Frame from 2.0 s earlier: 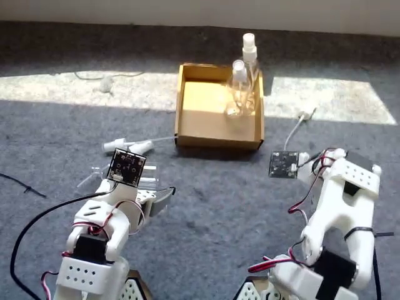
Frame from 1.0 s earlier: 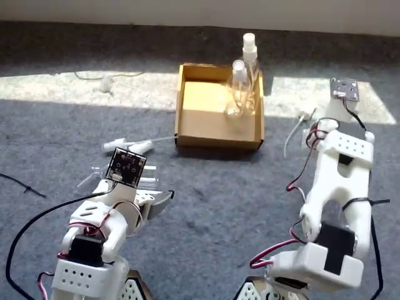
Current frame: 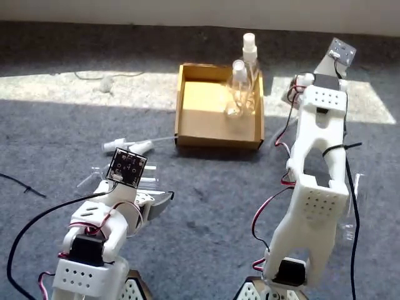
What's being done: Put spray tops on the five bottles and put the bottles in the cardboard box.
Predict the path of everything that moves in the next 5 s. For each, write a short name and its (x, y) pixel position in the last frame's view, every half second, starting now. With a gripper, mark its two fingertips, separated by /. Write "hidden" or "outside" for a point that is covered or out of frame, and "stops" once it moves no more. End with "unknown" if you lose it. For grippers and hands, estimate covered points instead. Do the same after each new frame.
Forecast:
white spray top with tube: (292, 122) hidden hidden hidden (288, 146) (288, 146) (288, 146) hidden hidden hidden (301, 148)
right gripper: (312, 117)/(291, 106) (299, 117)/(279, 108) (305, 124)/(291, 118) (319, 127)/(298, 122) (329, 103)/(302, 103) (323, 120)/(295, 122) (317, 137)/(289, 142) (296, 154)/(268, 163) (293, 155)/(266, 164) (293, 152)/(268, 153) (297, 149)/(282, 150)

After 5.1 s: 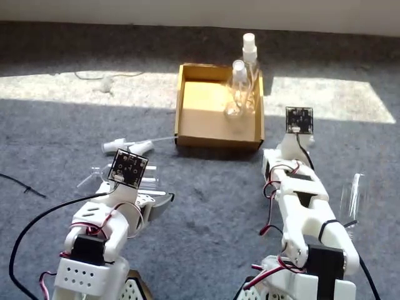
white spray top with tube: (301, 148) (308, 149) hidden hidden (209, 176) stops
right gripper: (298, 149)/(284, 150) (295, 150)/(282, 153) (255, 163)/(245, 169) (216, 177)/(208, 189) (239, 175)/(229, 190) (318, 197)/(322, 184) (340, 211)/(349, 183) (343, 205)/(353, 178) (349, 197)/(361, 166) (352, 193)/(365, 160) (358, 197)/(369, 173)

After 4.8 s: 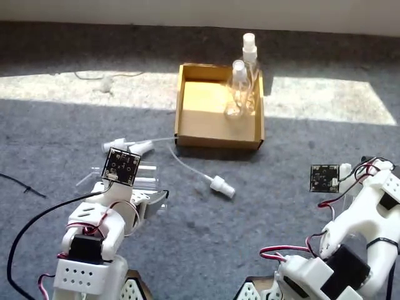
clear plastic bottle: (355, 204) (355, 204) (356, 202) (355, 201) (353, 202) hidden (341, 199) (342, 199) (341, 199) (333, 200) (326, 202)
right gripper: (352, 193)/(366, 159) (367, 203)/(373, 194) (374, 207)/(367, 208) (377, 210)/(367, 213) (368, 206)/(357, 208) (339, 200)/(320, 205) (334, 181)/(321, 195) (351, 186)/(354, 206) (342, 187)/(344, 209) (337, 189)/(327, 206) (332, 191)/(310, 203)

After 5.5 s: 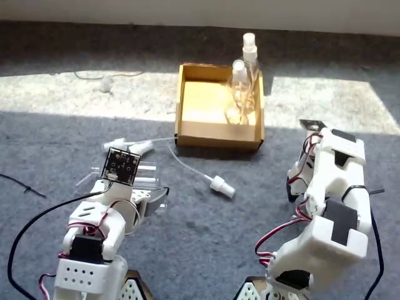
clear plastic bottle: (319, 203) hidden hidden (339, 241) (339, 241) (339, 238) (339, 233) (339, 228) (339, 225) stops
right gripper: (326, 193)/(292, 200) (334, 175)/(301, 186) (340, 200)/(309, 212) (346, 206)/(317, 220) (345, 211)/(315, 223) (346, 212)/(316, 222) (350, 200)/(321, 209) (355, 184)/(326, 193) (357, 182)/(326, 190) (355, 190)/(322, 198) (349, 204)/(313, 211)

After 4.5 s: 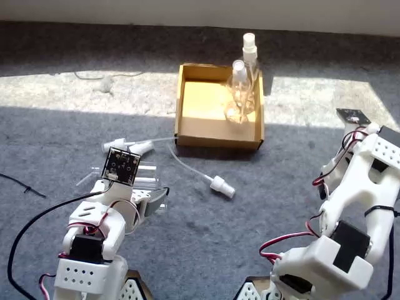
white spray top with tube: (209, 177) (209, 177) (209, 177) (209, 177) hidden hidden hidden hidden hidden (157, 64) (174, 68)
clear plastic bottle: (341, 224) (341, 224) hidden hidden hidden hidden hidden hidden hidden (215, 156) (215, 158)
left gripper: (123, 177)/(168, 188) (123, 177)/(168, 188) (124, 176)/(168, 189) (136, 169)/(170, 192) (162, 168)/(185, 200) (201, 174)/(210, 212) (220, 178)/(219, 194) (212, 158)/(212, 169) (166, 89)/(183, 94) (149, 45)/(173, 49) (162, 32)/(186, 35)
right gripper: (355, 189)/(323, 197) (349, 204)/(314, 210) (344, 209)/(310, 216) (345, 196)/(316, 201) (344, 189)/(318, 193) (340, 187)/(315, 193) (339, 186)/(314, 193) (336, 185)/(311, 192) (297, 113)/(269, 118) (246, 124)/(219, 137) (221, 133)/(194, 150)

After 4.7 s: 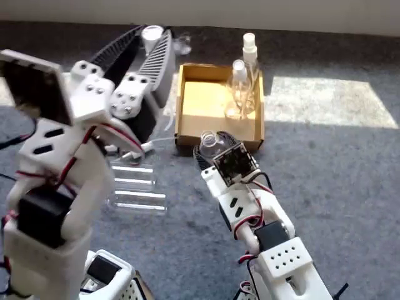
white spray top with tube: (157, 64) (188, 72) (219, 80) (221, 112) (221, 132) (241, 121) (239, 107) (232, 119) (238, 129) (254, 106) (255, 83)
clear plastic bottle: (215, 156) (215, 160) (215, 164) (219, 168) (222, 170) (234, 155) (227, 146) (224, 162) (226, 167) (238, 138) (245, 114)
left gripper: (143, 26)/(169, 29) (179, 37)/(202, 41) (215, 48)/(234, 52) (217, 90)/(235, 95) (211, 119)/(242, 133) (173, 132)/(224, 154) (162, 151)/(216, 174) (172, 162)/(223, 189) (171, 166)/(222, 189) (170, 162)/(220, 185) (171, 163)/(218, 188)
right gripper: (222, 132)/(195, 149) (221, 135)/(193, 151) (219, 137)/(192, 153) (228, 140)/(200, 152) (234, 142)/(205, 152) (252, 128)/(220, 133) (247, 119)/(213, 121) (242, 135)/(208, 137) (247, 141)/(211, 144) (264, 112)/(226, 113) (263, 88)/(231, 88)

